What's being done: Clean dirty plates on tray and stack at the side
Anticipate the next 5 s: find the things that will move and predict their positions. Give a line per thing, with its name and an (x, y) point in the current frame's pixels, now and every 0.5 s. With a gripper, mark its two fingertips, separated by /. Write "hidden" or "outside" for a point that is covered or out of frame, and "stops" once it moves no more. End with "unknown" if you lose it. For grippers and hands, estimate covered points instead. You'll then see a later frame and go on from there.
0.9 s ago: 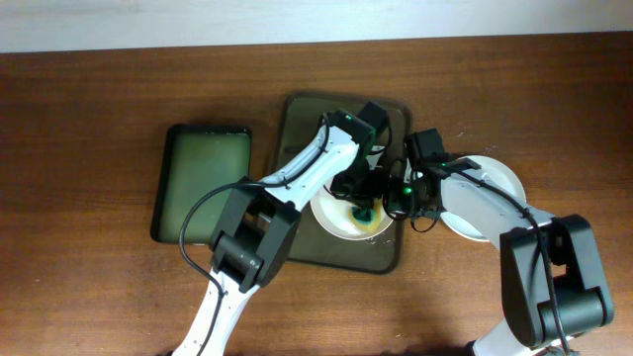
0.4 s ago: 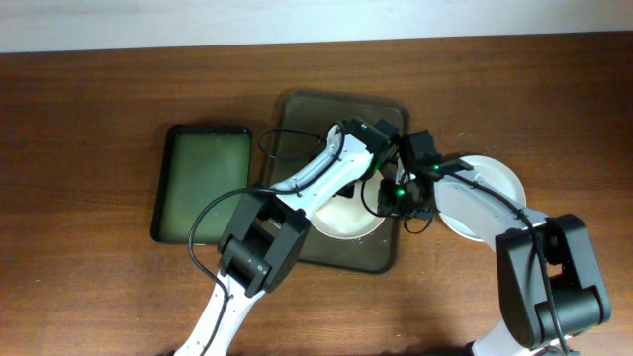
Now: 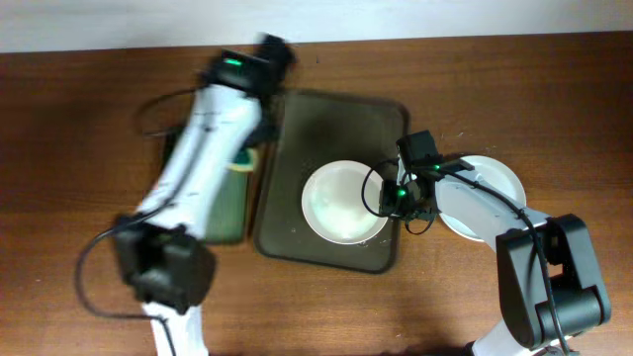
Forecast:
green and yellow sponge: (241, 152) (204, 188) (207, 193) (207, 187) stops
white plate: (344, 202) (354, 211) (358, 178) (369, 175) (362, 178) (364, 179) (364, 179) (364, 179) (428, 189) (480, 197) (480, 197)
robot's left gripper: (247, 145)/(247, 145) (203, 183)/(203, 183) (189, 188)/(218, 180) (181, 191)/(226, 178) stops
robot's right gripper: (387, 209)/(387, 210) (397, 213)/(398, 213) (398, 174)/(399, 174) (406, 172)/(406, 172) (392, 177)/(392, 177) (393, 177)/(393, 177) (393, 177)/(393, 177) (393, 177)/(393, 177) (464, 179)/(464, 179) (490, 189)/(516, 211) (404, 187)/(451, 178)

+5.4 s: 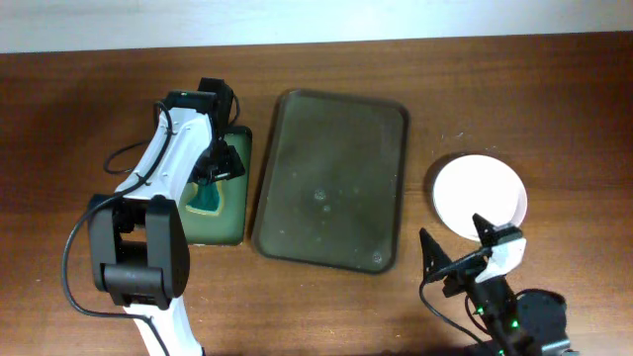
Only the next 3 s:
robot's left gripper: (180, 191)/(226, 179) (181, 191)/(226, 179) (179, 188)/(226, 175) (135, 209)/(185, 184) (143, 237)/(187, 217) stops
robot's right gripper: (423, 229)/(472, 215) (412, 227)/(457, 213) stops

